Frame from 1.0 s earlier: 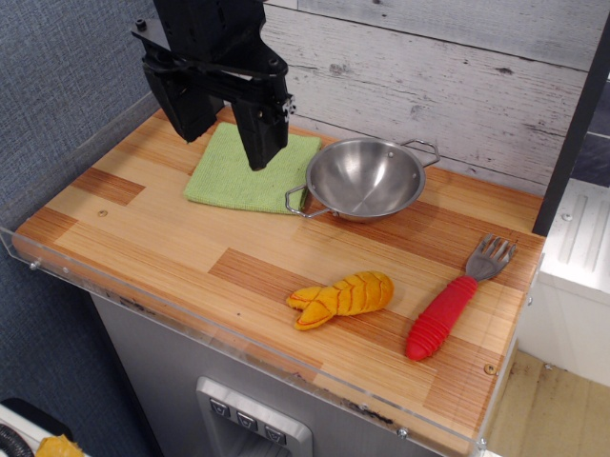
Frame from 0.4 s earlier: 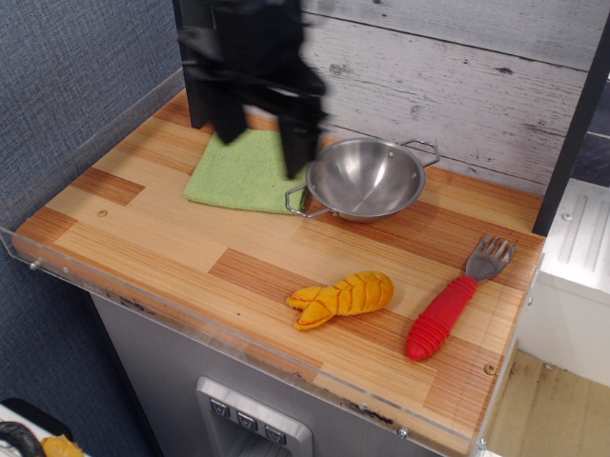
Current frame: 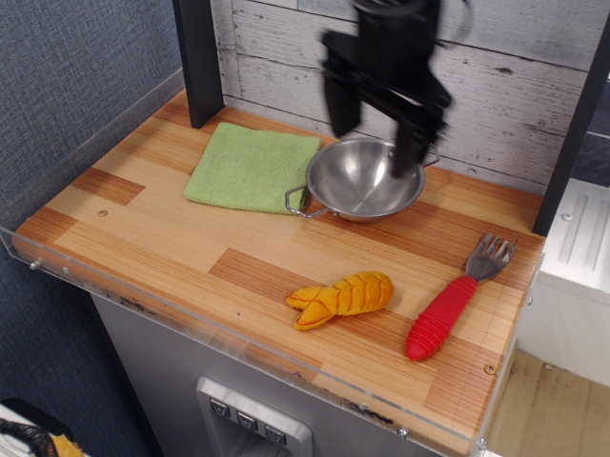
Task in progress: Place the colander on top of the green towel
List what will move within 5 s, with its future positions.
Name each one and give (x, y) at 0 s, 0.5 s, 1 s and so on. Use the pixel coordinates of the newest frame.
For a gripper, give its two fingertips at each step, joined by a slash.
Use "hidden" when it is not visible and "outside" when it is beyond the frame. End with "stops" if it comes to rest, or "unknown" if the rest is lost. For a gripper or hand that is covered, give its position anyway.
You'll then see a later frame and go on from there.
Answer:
steel colander with handles: (365, 179) (365, 179) (365, 179) (360, 181) (342, 188) (341, 177) (307, 122) (233, 134) (232, 152) (233, 144) (238, 152)
black robot gripper: (340, 135)/(400, 175) (361, 176)/(418, 216) (354, 202)/(409, 240) (357, 213)/(403, 251) (369, 218)/(388, 235) (371, 186)/(386, 203) (338, 114)/(350, 129) (259, 125)/(272, 139) (253, 145)/(267, 159) (252, 135)/(266, 149) (260, 147)/(278, 160)

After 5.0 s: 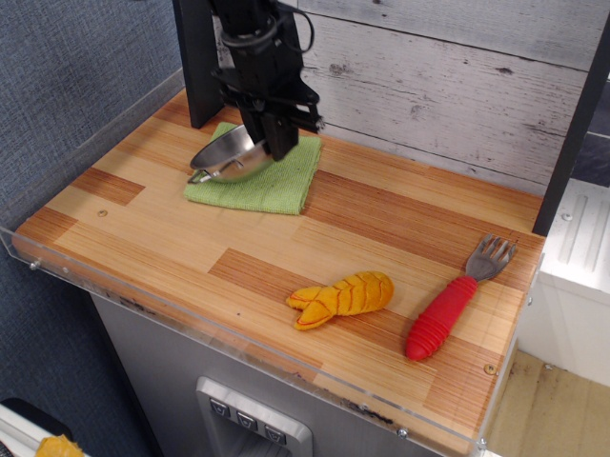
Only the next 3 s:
steel colander with handles: (238, 152) (257, 158) stops
black robot gripper: (260, 147)/(278, 160) (263, 138)/(304, 153) (279, 97)/(337, 128) (284, 109)/(351, 135) (282, 114)/(346, 143) (277, 110)/(339, 139) (277, 110)/(339, 139)

